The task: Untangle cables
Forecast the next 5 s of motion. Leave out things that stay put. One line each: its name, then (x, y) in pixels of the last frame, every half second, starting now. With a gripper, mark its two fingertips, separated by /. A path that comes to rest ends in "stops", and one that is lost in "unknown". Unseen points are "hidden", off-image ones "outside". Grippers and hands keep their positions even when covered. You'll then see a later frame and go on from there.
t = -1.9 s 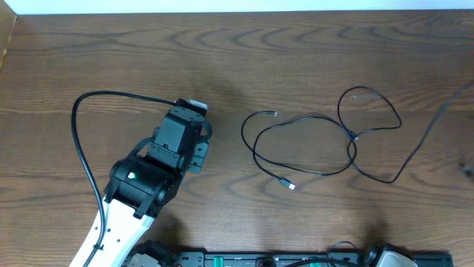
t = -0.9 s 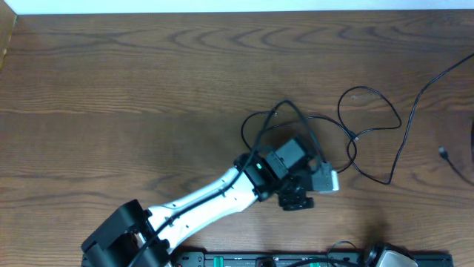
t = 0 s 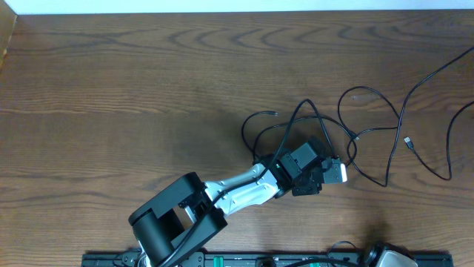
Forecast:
short black USB cable: (298, 147) (267, 133) (174, 100) (151, 103) (155, 107) (167, 111) (173, 114) (172, 117) (170, 120) stops
long black USB cable: (410, 128) (407, 111) (359, 78) (356, 88) (358, 101) (361, 115) (363, 122) stops
robot's left gripper: (321, 175)/(321, 177) (265, 142)/(266, 143) (125, 85)/(126, 86) (83, 91)/(85, 91) (83, 91)/(85, 91) (83, 91)/(85, 91) (88, 90)/(90, 89) (80, 100)/(82, 100) (76, 113)/(78, 112) stops
robot's right gripper: outside outside outside outside outside outside outside (416, 66)/(446, 75) (371, 112)/(395, 125) (351, 127)/(369, 152) (354, 129)/(381, 151)

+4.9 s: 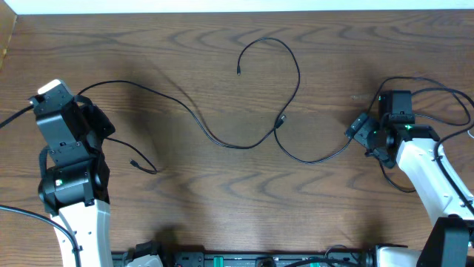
short black USB cable: (170, 122) (170, 122) (170, 122) (172, 116) (171, 111) (167, 115) (168, 125) (163, 127) stops
long black USB cable: (363, 120) (363, 120) (363, 120) (364, 109) (372, 103) (400, 122) (410, 134) (414, 137) (416, 145) stops
robot's right gripper: (353, 130)/(381, 151) (341, 120)/(365, 138) (331, 125)/(350, 140) (332, 117)/(332, 117) (444, 19)/(444, 19) outside outside outside outside outside/(473, 134) (397, 96)/(430, 105)

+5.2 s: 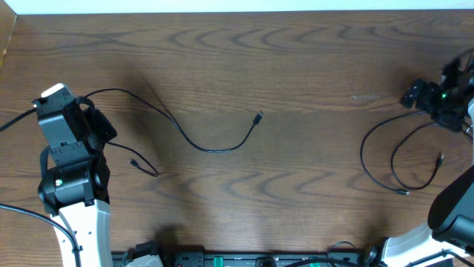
long black USB cable: (415, 148) (415, 148) (415, 148) (413, 147) (411, 146) (409, 145) (409, 145) (422, 135) (440, 119) hidden hidden
robot's left gripper: (80, 118)/(81, 117) (83, 117)/(84, 116) (83, 117)/(85, 116) (83, 117)/(85, 116) (83, 117)/(85, 116) (83, 117)/(85, 116) (83, 117)/(85, 116) (83, 117)/(85, 116) (83, 117)/(85, 117) (86, 122)/(88, 121) (88, 126)/(90, 125)
robot's right gripper: (403, 101)/(435, 119) (385, 129)/(406, 157) (381, 130)/(403, 157) (364, 119)/(388, 142) (362, 123)/(377, 139) (366, 130)/(371, 136) (373, 134)/(373, 134) (388, 118)/(388, 118) outside outside outside

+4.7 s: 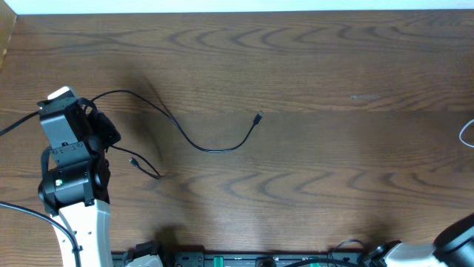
short black USB cable: (164, 129) (165, 128) (166, 127) (165, 127) (157, 128) (150, 130) (151, 132) (152, 133) (152, 133) (151, 133) (186, 121)
robot's left gripper: (87, 122)/(88, 121) (88, 126)/(90, 125) (88, 125)/(90, 125) (129, 123)/(139, 121) (218, 123)/(221, 125) (130, 107)/(136, 106) (75, 150)/(79, 145) (78, 149)/(85, 143) stops
robot's right gripper: outside outside outside (446, 60)/outside (357, 84)/(391, 85) (325, 108)/(358, 99) (259, 146)/(277, 120) (232, 168)/(238, 139) (226, 166)/(230, 139) (226, 152)/(226, 152) (244, 131)/(244, 131)

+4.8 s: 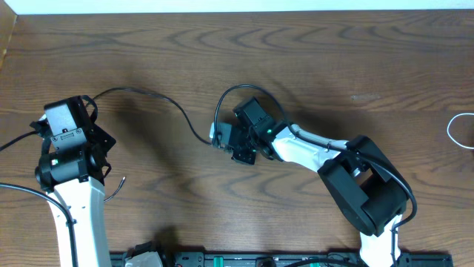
short black USB cable: (150, 132) (240, 105) (329, 78) (366, 65) (324, 73) (311, 78) (311, 79) (311, 79) (311, 79) (311, 79) (366, 93)
robot's right gripper: (227, 149)/(227, 149) (310, 113)/(310, 113) (388, 128)/(388, 128) (328, 107)/(328, 107) (265, 123)/(265, 123) (254, 135)/(255, 135) (237, 106)/(269, 96) (309, 61)/(342, 70) (331, 55)/(355, 77) (338, 70)/(358, 91) (337, 85)/(337, 85)

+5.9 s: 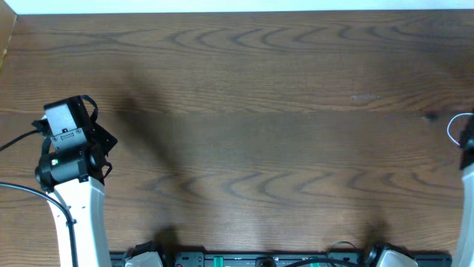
short black USB cable: (465, 119) (462, 121) (458, 123) (460, 121) (460, 104) (459, 100) stops
robot's left gripper: (82, 148)/(90, 141) (83, 149)/(90, 142) (83, 149)/(90, 142) (83, 149)/(90, 142) (85, 148)/(93, 141) (85, 148)/(93, 141) (88, 147)/(95, 140) (93, 140)/(101, 132) (140, 121)/(147, 119) (129, 133)/(137, 132) (107, 155)/(116, 153)
robot's right gripper: outside outside outside outside outside outside outside outside (367, 59)/(398, 60) (377, 103)/(425, 97) (397, 181)/(467, 168)

